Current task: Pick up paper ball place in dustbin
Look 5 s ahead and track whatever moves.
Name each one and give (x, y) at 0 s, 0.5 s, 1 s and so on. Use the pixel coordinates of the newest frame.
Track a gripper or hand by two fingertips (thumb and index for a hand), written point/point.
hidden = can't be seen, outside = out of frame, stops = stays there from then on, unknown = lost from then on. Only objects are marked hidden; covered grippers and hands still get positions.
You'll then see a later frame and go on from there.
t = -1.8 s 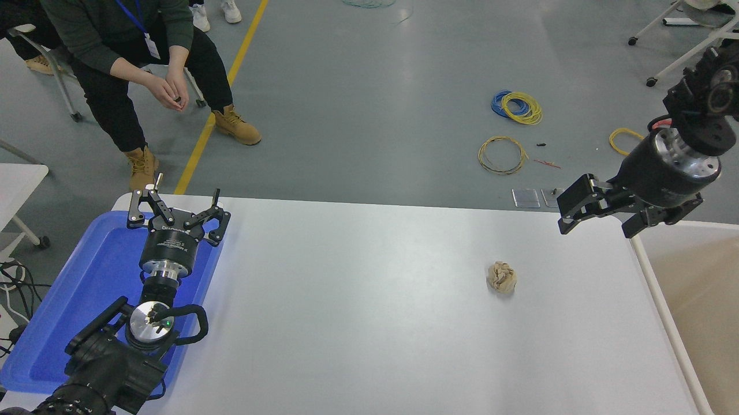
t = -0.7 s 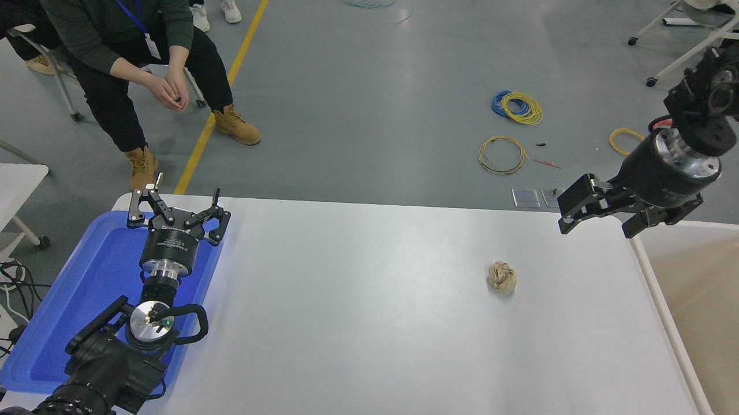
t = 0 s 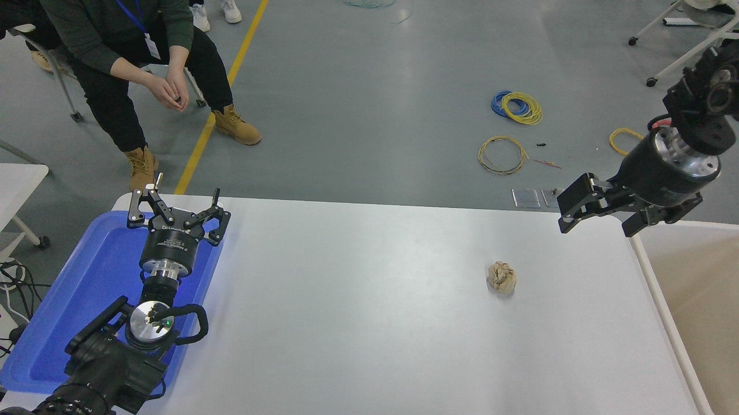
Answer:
crumpled brown paper ball: (501, 278) (501, 278) (501, 278) (501, 278) (501, 278) (501, 278) (501, 278) (502, 277) (520, 266) (562, 241) (595, 210)
robot's right gripper: (566, 227)/(625, 231) (559, 215)/(617, 217) (540, 203)/(595, 201) (504, 207)/(550, 204) (486, 234)/(528, 232) (483, 256)/(524, 255) (486, 267)/(525, 266) (502, 275)/(502, 275) (511, 262)/(511, 262) (561, 238)/(561, 238) (595, 200)/(595, 200)

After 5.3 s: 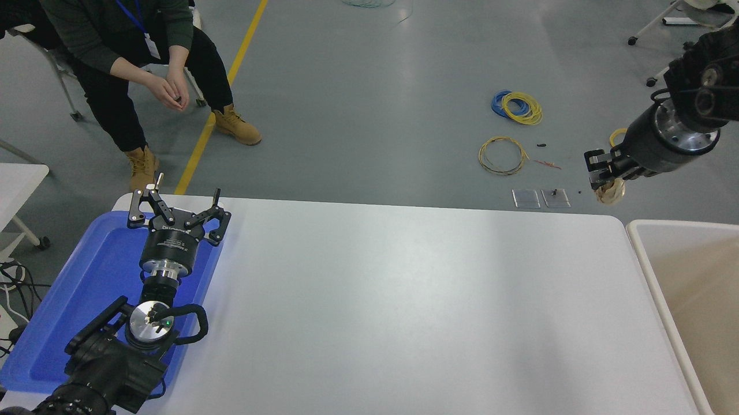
crumpled brown paper ball: (610, 188) (621, 181) (627, 183) (652, 178) hidden hidden (738, 324) (735, 331) hidden hidden hidden
human hand on the left: (179, 98)/(181, 108) (179, 98)/(181, 108) (179, 98)/(181, 108) (179, 98)/(181, 109) (179, 99)/(181, 109) (179, 98)/(181, 108) (178, 95)/(177, 108) (180, 77)/(179, 88) (190, 76)/(191, 86) (201, 89)/(203, 101) (166, 62)/(162, 76)
human hand on the right: (176, 96)/(182, 108) (176, 96)/(182, 108) (176, 96)/(182, 108) (177, 96)/(184, 109) (177, 96)/(184, 109) (177, 96)/(184, 108) (177, 90)/(186, 101) (177, 80)/(185, 89) (182, 82)/(186, 92) (191, 90)/(195, 101) (247, 24)/(254, 30)
robot's right gripper: (604, 181)/(604, 181) (614, 173)/(614, 173) (619, 175)/(619, 175) (687, 165)/(687, 165) outside outside outside outside (722, 316)/outside (719, 298)/outside (704, 212)/(733, 251)

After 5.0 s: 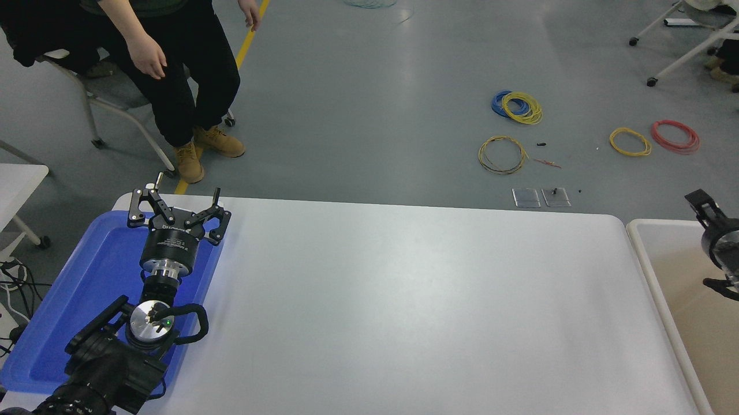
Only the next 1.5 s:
human hand on the left: (166, 63)/(162, 77) (164, 37)/(161, 50) (235, 66)/(228, 78) (418, 65)/(412, 76)
human hand on the right: (247, 24)/(254, 30) outside (309, 6)/(313, 14) outside
robot's right gripper: (705, 215)/(736, 253) (664, 131)/(659, 175) (658, 84)/(624, 124) (625, 140)/(588, 172)

